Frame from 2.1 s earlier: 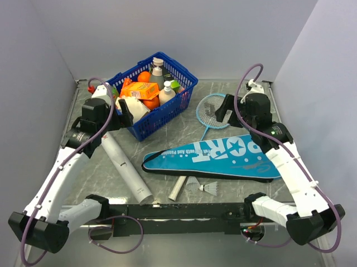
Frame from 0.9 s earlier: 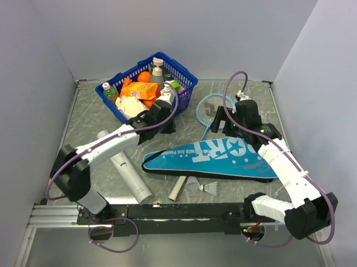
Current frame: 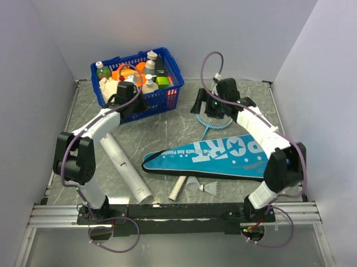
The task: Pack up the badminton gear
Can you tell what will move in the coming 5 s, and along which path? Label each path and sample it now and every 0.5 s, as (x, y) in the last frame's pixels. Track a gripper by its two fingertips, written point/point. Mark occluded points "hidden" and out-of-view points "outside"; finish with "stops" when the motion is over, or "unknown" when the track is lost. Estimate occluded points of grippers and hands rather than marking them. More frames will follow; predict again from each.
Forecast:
blue shopping basket: (138, 87) (132, 84) (129, 83) (127, 82) (116, 81) (110, 81) (110, 81) (110, 81) (108, 81) (96, 80) (91, 81)
robot's left gripper: (148, 106)/(148, 106) (120, 108)/(120, 108) (127, 108)/(128, 108) (124, 115)/(125, 114) (122, 115)/(123, 115) (124, 115)/(125, 114) (161, 104)/(162, 104) (160, 93)/(161, 93) (153, 88)/(153, 88) (139, 84)/(139, 84) (112, 91)/(124, 85)
robot's right gripper: (192, 111)/(207, 115) (172, 90)/(184, 93) (157, 82)/(167, 87) (154, 80)/(161, 87) (144, 80)/(149, 88) (145, 92)/(149, 101) (180, 89)/(190, 93) (188, 109)/(202, 110) (181, 120)/(195, 120) (175, 126)/(189, 124) (180, 125)/(196, 123)

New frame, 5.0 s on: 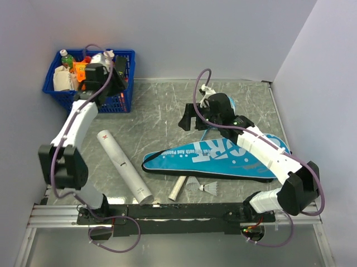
white shuttlecock tube: (126, 168) (126, 168) (126, 168) (126, 168) (126, 169) (126, 165) (125, 145) (141, 152) (153, 174) (153, 178) (155, 178)
clear plastic tube lid: (103, 134) hidden hidden hidden hidden hidden hidden (162, 118) (190, 153) (190, 156) (194, 157)
robot's left gripper: (117, 89)/(128, 84) (104, 132)/(121, 121) (101, 146)/(115, 133) (100, 149)/(114, 137) (105, 152)/(116, 143) (106, 147)/(117, 139) (109, 112)/(124, 108) (151, 121)/(163, 132) (177, 157)/(183, 172) (178, 158)/(184, 173) (182, 159)/(188, 174)
robot's right gripper: (179, 124)/(195, 122) (183, 131)/(199, 127) (180, 142)/(196, 138) (177, 146)/(193, 141) (176, 148)/(192, 143) (176, 148)/(191, 143) (182, 137)/(198, 132) (203, 138)/(221, 133) (209, 154)/(223, 147) (198, 160)/(205, 156) (189, 158)/(194, 155)

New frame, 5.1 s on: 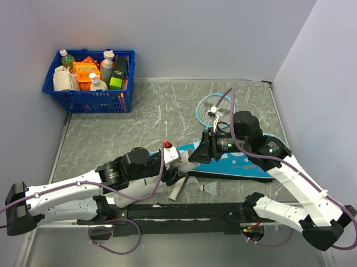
white shuttlecock tube: (155, 179) (156, 179) (154, 179) (152, 182) (152, 183) (152, 183) (152, 184) (152, 184) (152, 185) (152, 186) (155, 186)
clear plastic tube lid: (194, 157) (195, 157) (194, 156) (196, 152) (208, 149) (217, 151) stops
white shuttlecock: (209, 189) (209, 189) (209, 189) (209, 189) (209, 189) (209, 189) (209, 189) (209, 189) (209, 189) (209, 189) (215, 180)
robot's right gripper: (188, 159)/(193, 156) (189, 158)/(189, 157) (188, 157)/(188, 157) (196, 150)/(196, 150) (209, 136)/(209, 136) (215, 134)/(217, 135) (212, 148)/(222, 151) (205, 157)/(216, 159) (210, 176)/(221, 181) (207, 182)/(215, 187) (214, 179)/(214, 179)

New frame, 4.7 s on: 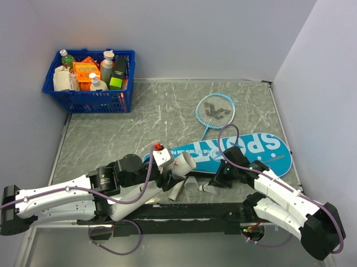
white shuttlecock tube: (152, 186) (158, 186) (162, 184) (161, 184) (160, 184) (156, 185) (152, 186) (153, 185) (151, 180) (149, 176) (150, 177)
white shuttlecock: (209, 189) (221, 173) (226, 163) (219, 164) (205, 168) (196, 171) hidden hidden hidden hidden hidden
robot's left gripper: (178, 163)/(184, 178) (186, 166)/(192, 181) (191, 167)/(195, 183) (189, 169)/(193, 185) (189, 168)/(193, 184) (186, 168)/(190, 185) (182, 168)/(186, 184) (183, 166)/(187, 183) (176, 154)/(185, 168) (167, 147)/(178, 160) (166, 149)/(177, 161)
robot's right gripper: (210, 184)/(210, 184) (219, 167)/(219, 167) (229, 156)/(229, 156) (218, 161)/(218, 161) (204, 164)/(204, 164) (189, 170)/(189, 170) (180, 174)/(181, 174) (192, 167)/(201, 164) (207, 176)/(219, 178) (194, 182)/(204, 187) (181, 183)/(191, 190)

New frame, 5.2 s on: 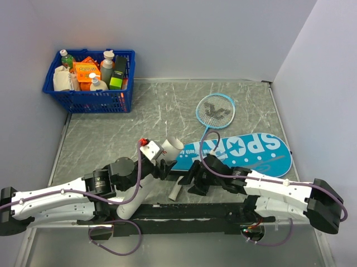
white shuttlecock tube: (150, 178) (150, 178) (151, 179) (151, 179) (151, 179) (152, 179) (152, 179) (154, 180) (161, 186) (160, 189) (159, 189)
white shuttlecock: (192, 183) (192, 183) (191, 183) (191, 183) (191, 183) (195, 180) (198, 177) (211, 174) (227, 164) (225, 169) (211, 178)
robot's left gripper: (165, 149)/(177, 161) (165, 149)/(177, 161) (167, 150)/(178, 161) (168, 150)/(179, 162) (168, 150)/(179, 162) (169, 150)/(179, 162) (169, 150)/(180, 162) (173, 153)/(183, 165) (189, 166)/(195, 182) (191, 177)/(193, 194) (189, 176)/(191, 194)
robot's right gripper: (179, 183)/(188, 190) (188, 178)/(197, 187) (194, 177)/(203, 186) (186, 181)/(195, 189) (183, 178)/(192, 187) (197, 175)/(202, 181) (201, 174)/(201, 174) (212, 170)/(212, 170) (231, 157)/(231, 157) (225, 168)/(225, 168) (210, 175)/(210, 175)

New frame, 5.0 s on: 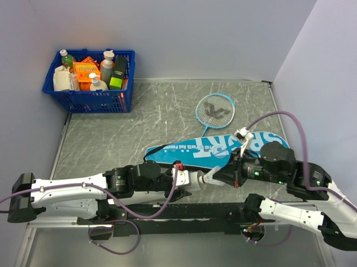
white shuttlecock tube: (159, 189) (156, 190) (155, 189) (154, 188) (153, 186) (152, 183) (152, 182) (152, 182) (153, 182) (156, 185) (158, 187)
white shuttlecock: (212, 178) (197, 180) hidden hidden hidden hidden hidden hidden hidden hidden hidden
robot's left gripper: (189, 176)/(191, 194) (187, 177)/(189, 194) (183, 174)/(186, 192) (182, 171)/(186, 188) (180, 165)/(186, 182) (177, 162)/(184, 178) (176, 161)/(183, 177) (176, 161)/(183, 177) (177, 161)/(184, 177) (183, 163)/(190, 179) (188, 169)/(193, 185)
robot's right gripper: (212, 175)/(212, 175) (192, 179)/(192, 179) (182, 183)/(183, 183) (202, 156)/(212, 154) (211, 143)/(222, 145) (210, 143)/(217, 144) (210, 147)/(216, 148) (212, 149)/(214, 149) (214, 149)/(214, 149) (217, 138)/(217, 138) (213, 155)/(213, 155)

